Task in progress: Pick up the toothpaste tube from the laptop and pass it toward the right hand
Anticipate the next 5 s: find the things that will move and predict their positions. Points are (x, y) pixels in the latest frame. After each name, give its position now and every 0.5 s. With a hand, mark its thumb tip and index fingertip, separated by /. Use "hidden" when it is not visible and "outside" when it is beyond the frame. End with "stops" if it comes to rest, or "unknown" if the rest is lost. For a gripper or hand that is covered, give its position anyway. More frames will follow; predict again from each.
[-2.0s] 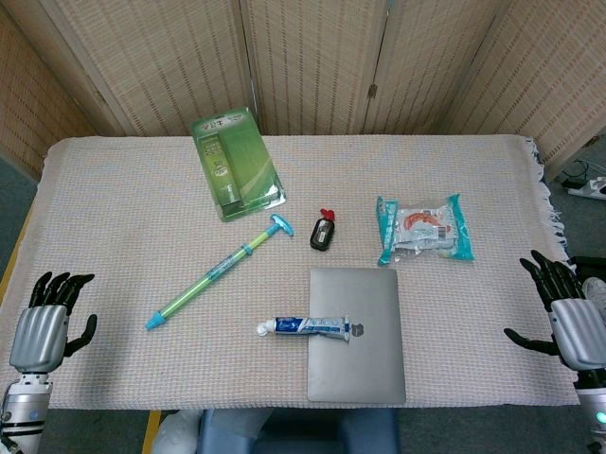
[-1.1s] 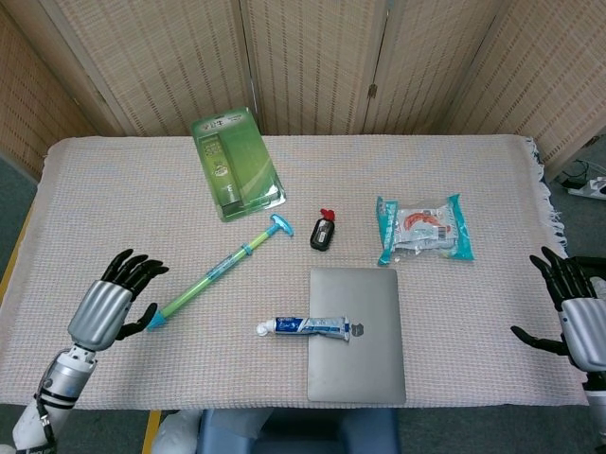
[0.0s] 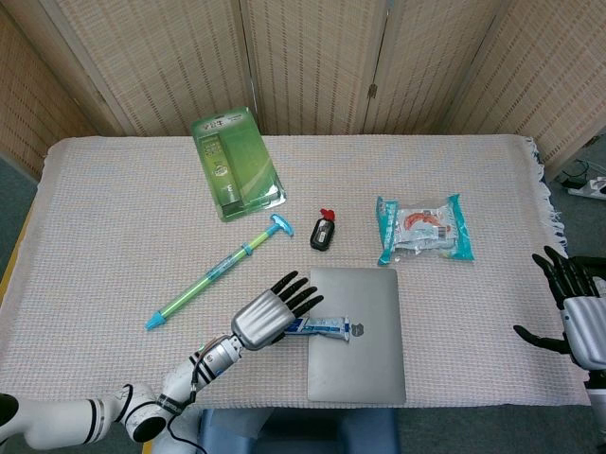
blue and white toothpaste tube: (307, 326) (308, 324) (308, 298) (309, 292) (309, 290) (294, 301) (292, 303) (293, 303) (278, 298) (269, 305) (269, 305)
left robot hand: (293, 330)/(323, 298) (312, 332)/(339, 308) (289, 295)/(308, 253) (293, 294)/(311, 276) (309, 300)/(328, 282) (315, 315)/(325, 303) (290, 323)/(300, 314) (298, 327)/(314, 312) (285, 328)/(297, 314) (248, 323)/(258, 310) (246, 309)/(258, 285)

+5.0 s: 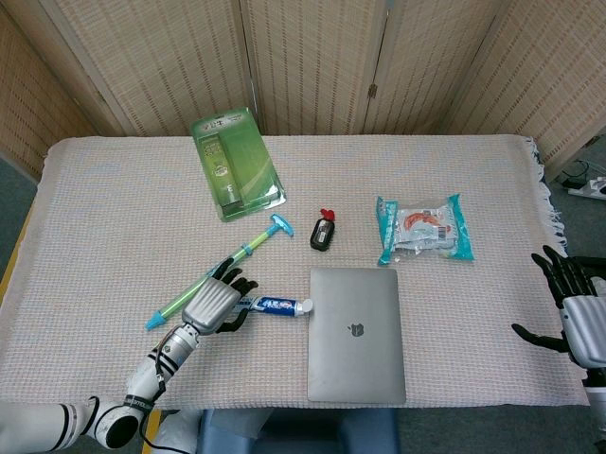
blue and white toothpaste tube: (269, 305) (269, 305) (269, 305) (267, 304) (262, 301) (261, 296) (268, 295) (271, 295) (266, 293) (263, 291) (273, 293)
left robot hand: (246, 309)/(258, 285) (260, 317)/(265, 287) (264, 315)/(267, 288) (261, 309)/(264, 287) (254, 304)/(261, 287) (253, 300)/(258, 286) (258, 301)/(262, 285) (260, 301)/(264, 286) (254, 299)/(258, 283) (253, 298)/(256, 282) (265, 301)/(268, 285)
right robot hand: (512, 324)/(531, 253) (513, 323)/(533, 253) (514, 324)/(534, 253) (513, 323)/(533, 253) (497, 323)/(510, 251) (433, 323)/(425, 261) (354, 327)/(327, 283) (331, 330)/(303, 290) (336, 332)/(309, 290) (331, 331)/(303, 282) (295, 336)/(271, 262)

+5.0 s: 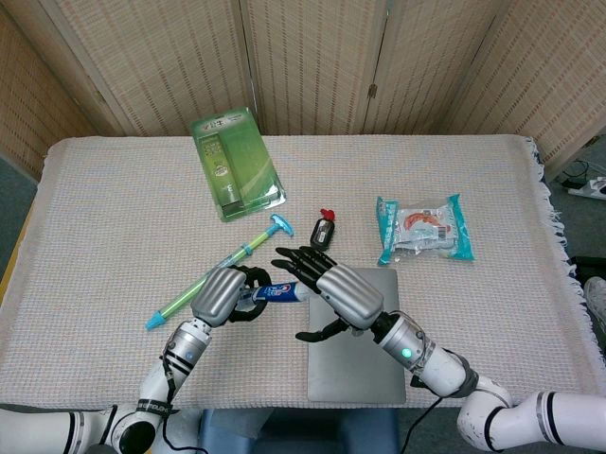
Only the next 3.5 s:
blue and white toothpaste tube: (273, 293) (276, 292) (276, 290) (276, 288) (271, 288) (268, 285) (250, 291) (237, 298)
left robot hand: (265, 301)/(268, 285) (268, 299)/(271, 283) (268, 297)/(271, 281) (268, 298)/(272, 279) (266, 296)/(271, 278) (263, 294)/(268, 275) (244, 297)/(251, 276) (228, 304)/(241, 274)
right robot hand: (295, 336)/(271, 262) (276, 334)/(255, 259) (263, 332)/(245, 255) (253, 323)/(241, 244) (253, 324)/(241, 244) (271, 311)/(262, 227) (310, 298)/(303, 215) (334, 291)/(329, 211)

